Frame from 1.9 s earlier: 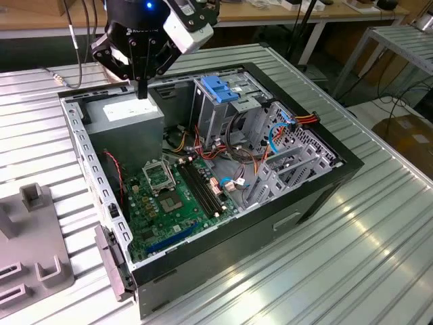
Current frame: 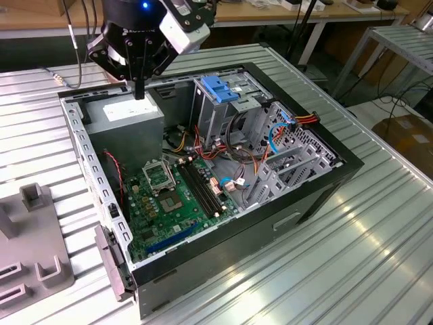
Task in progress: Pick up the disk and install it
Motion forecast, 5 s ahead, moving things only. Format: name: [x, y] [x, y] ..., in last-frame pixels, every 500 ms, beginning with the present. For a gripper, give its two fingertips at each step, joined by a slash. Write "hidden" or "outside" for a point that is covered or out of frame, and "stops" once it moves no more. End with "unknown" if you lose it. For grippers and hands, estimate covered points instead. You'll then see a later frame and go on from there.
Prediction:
gripper: [142, 98]/[142, 98] [141, 98]/[141, 98] [140, 98]/[140, 98] [139, 99]/[139, 99] [138, 99]/[138, 99] [136, 99]/[136, 99] [135, 99]/[135, 99] [134, 100]/[133, 100] [132, 100]/[132, 100] [129, 101]/[129, 101] [125, 101]/[125, 101]

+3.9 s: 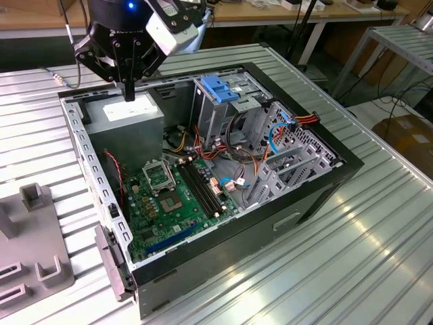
gripper: [132, 100]/[132, 100] [130, 100]/[130, 100] [126, 101]/[126, 101] [122, 102]/[121, 102] [119, 103]/[119, 103] [118, 103]/[118, 103] [117, 103]/[117, 103] [116, 103]/[116, 103] [114, 104]/[114, 104] stops

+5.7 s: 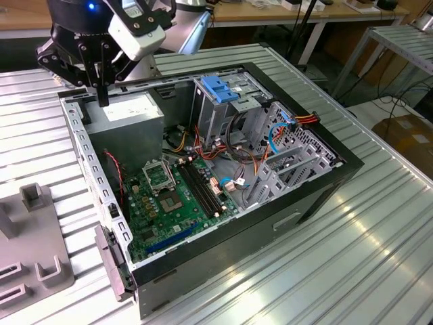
gripper: [107, 105]/[107, 105] [104, 106]/[104, 106] [100, 107]/[100, 107] [96, 108]/[95, 108] [90, 109]/[90, 109] [84, 110]/[84, 110] [76, 111]/[76, 111] [66, 112]/[66, 112] [53, 113]/[53, 113] [36, 115]/[36, 115] [15, 115]/[15, 115]

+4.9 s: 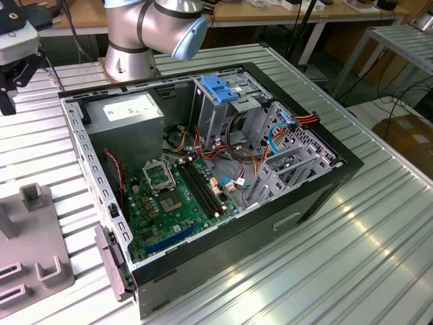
gripper: [20, 115]/[20, 115] outside outside outside outside outside outside outside outside outside outside

